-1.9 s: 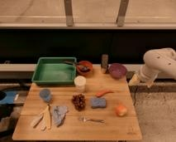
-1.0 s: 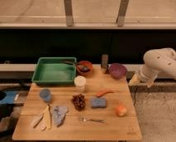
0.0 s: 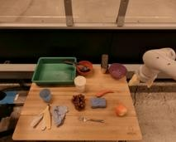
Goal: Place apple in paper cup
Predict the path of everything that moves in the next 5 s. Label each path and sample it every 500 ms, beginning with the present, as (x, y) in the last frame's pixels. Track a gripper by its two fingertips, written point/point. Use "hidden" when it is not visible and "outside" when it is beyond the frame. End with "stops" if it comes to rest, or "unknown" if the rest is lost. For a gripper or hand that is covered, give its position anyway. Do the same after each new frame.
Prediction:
robot's right gripper: (131, 84)/(149, 86) (119, 83)/(136, 83) (110, 86)/(127, 84) (113, 93)/(130, 92) (114, 95)/(131, 95) (114, 96)/(131, 96) (112, 101)/(129, 102) (112, 105)/(128, 106) (112, 108)/(128, 109) (113, 110)/(129, 112) (116, 111)/(125, 112)

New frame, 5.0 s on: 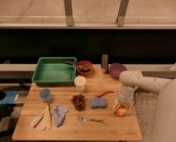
red-yellow apple: (121, 110) (121, 109) (123, 100) (121, 88) (116, 81) (111, 77) (111, 77) (102, 74) (91, 73) (86, 75) (86, 76)
robot's right gripper: (116, 111)/(125, 112) (120, 111)/(121, 111) (124, 102)/(125, 102) (123, 90)/(124, 90) (114, 80)/(115, 80) (110, 78)/(112, 78) (111, 78)/(112, 78) (102, 74)/(103, 74) (92, 73)/(93, 73) (87, 75)/(88, 75) (87, 76)/(88, 76)

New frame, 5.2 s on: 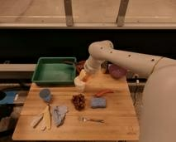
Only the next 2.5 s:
red-yellow apple: (86, 77) (83, 77) (79, 77) (79, 79) (80, 80) (80, 81)
robot's right gripper: (86, 78)/(87, 77) (84, 77)/(85, 77) (77, 79)/(83, 77) (72, 81)/(85, 76) (72, 80)/(86, 75) (73, 79)/(86, 74)

